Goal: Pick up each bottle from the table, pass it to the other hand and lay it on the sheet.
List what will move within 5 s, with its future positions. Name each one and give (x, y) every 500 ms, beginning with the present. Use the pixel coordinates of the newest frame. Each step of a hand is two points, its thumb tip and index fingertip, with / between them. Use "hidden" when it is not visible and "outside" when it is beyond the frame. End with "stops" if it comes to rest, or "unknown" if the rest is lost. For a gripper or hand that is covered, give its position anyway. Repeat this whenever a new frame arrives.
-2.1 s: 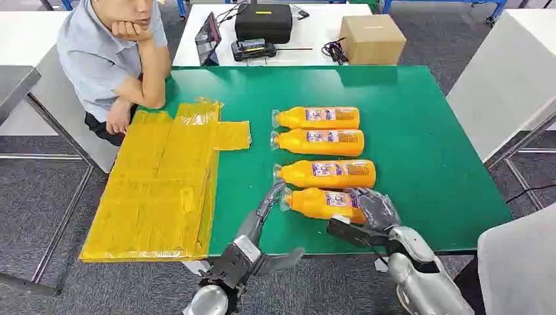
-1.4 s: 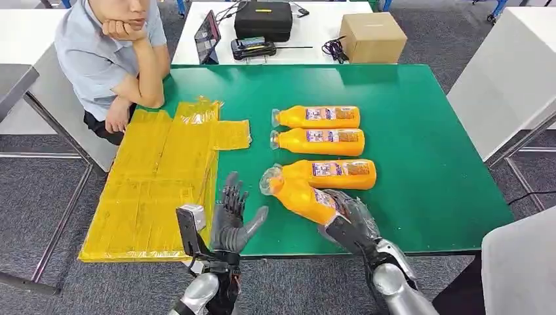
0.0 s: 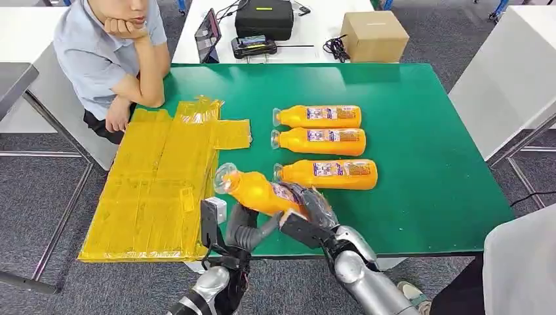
orange detergent bottle: (263, 194) (258, 192) (258, 188) (265, 187) (211, 172) (185, 180) (187, 185) (189, 182) (189, 179) stops
left robot hand: (281, 214)/(254, 193) (279, 208)/(248, 185) (276, 203)/(242, 180) (277, 211)/(262, 164) (221, 190)/(218, 152) (201, 194)/(203, 164) (204, 198)/(207, 169) (206, 196)/(208, 165) (209, 195)/(211, 163) (218, 204)/(224, 171) (231, 221)/(228, 174)
right robot hand: (282, 222)/(282, 183) (276, 228)/(281, 184) (268, 235)/(275, 178) (278, 238)/(295, 185) (280, 237)/(293, 180) (279, 235)/(289, 179) (278, 235)/(287, 179) (279, 238)/(287, 182) (280, 240)/(289, 185) (289, 243)/(298, 189) (313, 238)/(323, 188)
seated person's right hand (as seen in image): (143, 25)/(135, 23) (143, 25)/(135, 23) (143, 25)/(135, 23) (143, 25)/(135, 23) (144, 25)/(135, 23) (146, 25)/(136, 23) (146, 25)/(137, 23) (146, 26)/(137, 23) (146, 26)/(137, 23) (160, 32)/(153, 31) (232, 65)/(235, 73)
standing person's hand: outside outside outside (554, 42)/(546, 25) (484, 81)/(457, 78) (450, 113)/(424, 113) (457, 116)/(429, 115) (475, 110)/(445, 108) (489, 104)/(459, 103) outside outside

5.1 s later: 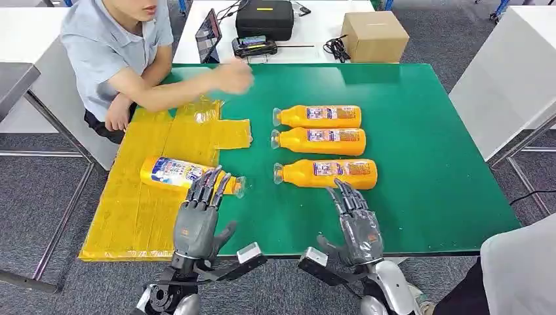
orange detergent bottle: (189, 177) (189, 177) (185, 172) (181, 160) (181, 114) (182, 105) stops
orange detergent bottle: (328, 174) (334, 191) (336, 198) (337, 203) (337, 203) (337, 203) (338, 201) (340, 199) (336, 201) (314, 206) (285, 209)
left robot hand: (234, 225)/(229, 174) (241, 219)/(199, 168) (242, 219)/(199, 167) (244, 220)/(201, 167) (249, 222)/(208, 168) (255, 225)/(216, 172) (259, 228)/(223, 173) (263, 230)/(230, 174) (252, 223)/(219, 178) (240, 217)/(206, 190) (261, 233)/(231, 207)
right robot hand: (318, 237)/(328, 188) (349, 225)/(354, 178) (351, 225)/(352, 178) (352, 225)/(351, 178) (352, 226)/(354, 180) (353, 226)/(355, 180) (356, 222)/(359, 182) (361, 220)/(365, 185) (358, 223)/(362, 191) (338, 231)/(341, 197) (306, 240)/(312, 201)
seated person's left hand (as seen in image): (128, 117)/(125, 131) (109, 110)/(99, 124) (120, 114)/(114, 128) (130, 117)/(125, 131) stops
seated person's right hand (as seen in image): (246, 71)/(252, 81) (301, 189)/(294, 201) (244, 174)/(233, 191) (195, 148)/(185, 165) (179, 77)/(184, 73) (141, 18)/(135, 12) (138, 10)/(128, 6) (144, 15)/(134, 12) (145, 21)/(135, 18) stops

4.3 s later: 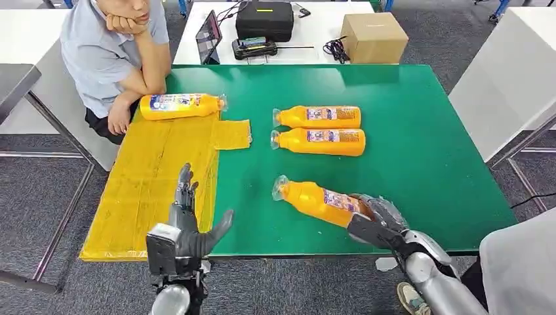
orange detergent bottle: (326, 204) (297, 208) (268, 211) (268, 205) (263, 202) (262, 200) (261, 198) (243, 185) (224, 177) (203, 171) (188, 171)
left robot hand: (232, 211)/(196, 183) (252, 227)/(221, 200) (273, 243)/(246, 218) (268, 225)/(245, 204) (265, 219)/(241, 199) (265, 218)/(241, 197) (266, 218)/(242, 195) (248, 204)/(218, 182) (231, 196)/(205, 170) (215, 191)/(198, 158) (203, 190)/(195, 153)
right robot hand: (350, 228)/(352, 196) (319, 237)/(324, 199) (288, 245)/(295, 203) (281, 241)/(291, 200) (281, 239)/(288, 198) (278, 241)/(284, 192) (276, 244)/(279, 186) (276, 240)/(278, 184) (273, 239)/(275, 182) (270, 240)/(271, 182) (266, 239)/(267, 181)

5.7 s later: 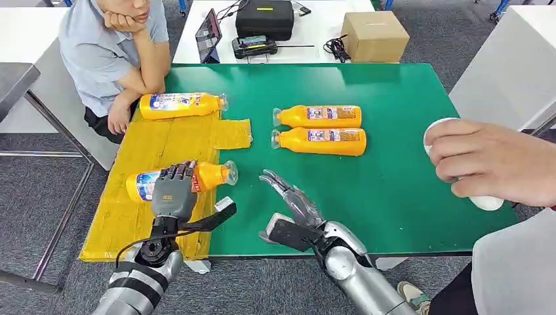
orange detergent bottle: (179, 181) (170, 184) (171, 176) (172, 173) (172, 173) (172, 173) (172, 173) (172, 173) (172, 165) (171, 144) (171, 127)
orange detergent bottle: (320, 141) (320, 141) (320, 141) (320, 141) (320, 141) (322, 142) (330, 167) (338, 206) stops
left robot hand: (195, 193)/(195, 162) (191, 197)/(192, 167) (191, 192)/(193, 162) (191, 191)/(194, 161) (195, 194)/(199, 164) (187, 199)/(152, 166) (178, 204)/(120, 174) (174, 206)/(121, 185) (183, 207)/(138, 185) (197, 210)/(160, 189) (210, 214)/(180, 192)
right robot hand: (260, 234)/(260, 178) (256, 233)/(256, 176) (257, 233)/(257, 177) (259, 235)/(259, 178) (261, 236)/(262, 179) (306, 228)/(332, 175) (339, 225)/(376, 178) (350, 228)/(373, 184) (350, 229)/(365, 184) (351, 229)/(362, 184) (351, 229)/(359, 184)
seated person's right hand (as seen in image): (142, 22)/(132, 19) (143, 22)/(133, 19) (143, 22)/(133, 19) (143, 22)/(133, 19) (141, 15)/(129, 11) (237, 89)/(229, 96) (300, 160)/(292, 174) (272, 184)/(262, 203) (205, 138)/(197, 160) (165, 80)/(160, 96) (137, 31)/(135, 43)
standing person's hand: (455, 139)/(426, 141) (448, 142)/(417, 144) (454, 144)/(423, 145) (551, 109)/(530, 98) outside outside outside outside outside outside outside

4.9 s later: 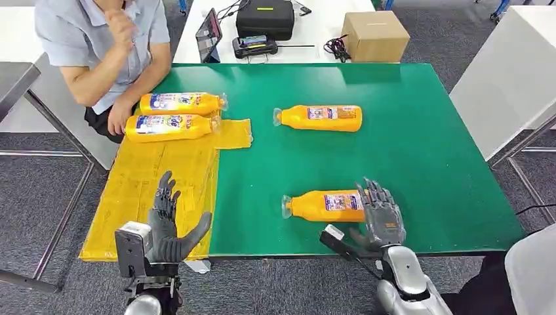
orange detergent bottle: (338, 205) (338, 205) (338, 204) (338, 204) (338, 204) (339, 201) (342, 197) (345, 193) (331, 195) (298, 193) (273, 179)
left robot hand: (208, 213)/(178, 191) (214, 216)/(186, 192) (220, 220)/(193, 193) (228, 223)/(200, 195) (234, 226)/(206, 196) (237, 227)/(210, 197) (240, 229)/(213, 198) (241, 227)/(215, 197) (237, 223)/(212, 196) (237, 220)/(216, 199) (250, 223)/(234, 201)
right robot hand: (351, 230)/(359, 184) (353, 227)/(362, 180) (356, 225)/(365, 176) (352, 229)/(361, 184) (349, 227)/(356, 180) (349, 223)/(355, 178) (351, 218)/(357, 180) (358, 212)/(360, 179) (347, 215)/(346, 181) (316, 217)/(315, 182) (284, 208)/(292, 173)
seated person's right hand (as seen in image): (133, 33)/(130, 45) (151, 24)/(152, 34) (169, 14)/(174, 22) (177, 10)/(184, 17) (179, 7)/(187, 12) (181, 7)/(189, 12) (183, 8)/(190, 14) (184, 10)/(192, 17) (171, 15)/(173, 17) (150, 19)/(141, 15) (150, 20)/(141, 17)

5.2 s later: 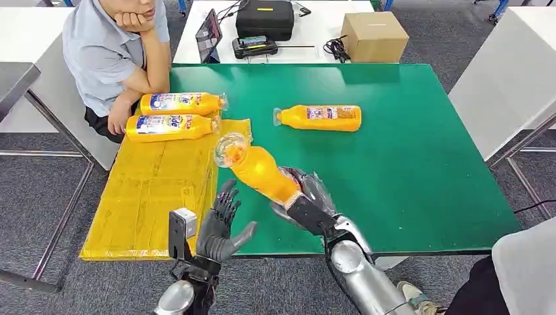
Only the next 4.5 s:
orange detergent bottle: (262, 173) (253, 176) (244, 178) (235, 181) (235, 182) (228, 178) (199, 160) (182, 161) (169, 166) (169, 178)
left robot hand: (255, 224)/(241, 202) (255, 217)/(237, 195) (255, 210)/(233, 189) (255, 204)/(229, 183) (251, 209)/(226, 180) (242, 206)/(217, 174) (217, 176)/(187, 157) (193, 178)/(177, 150) (174, 183)/(171, 148) (176, 191)/(177, 160)
right robot hand: (271, 204)/(282, 169) (267, 207)/(276, 171) (262, 210)/(269, 173) (258, 213)/(262, 176) (252, 214)/(257, 170) (245, 215)/(250, 166) (236, 218)/(241, 166) (233, 221)/(237, 167) (230, 224)/(233, 166) (224, 227)/(230, 165)
standing person's hand: outside outside outside outside outside outside outside outside (489, 115)/(456, 119) (466, 126)/(438, 130)

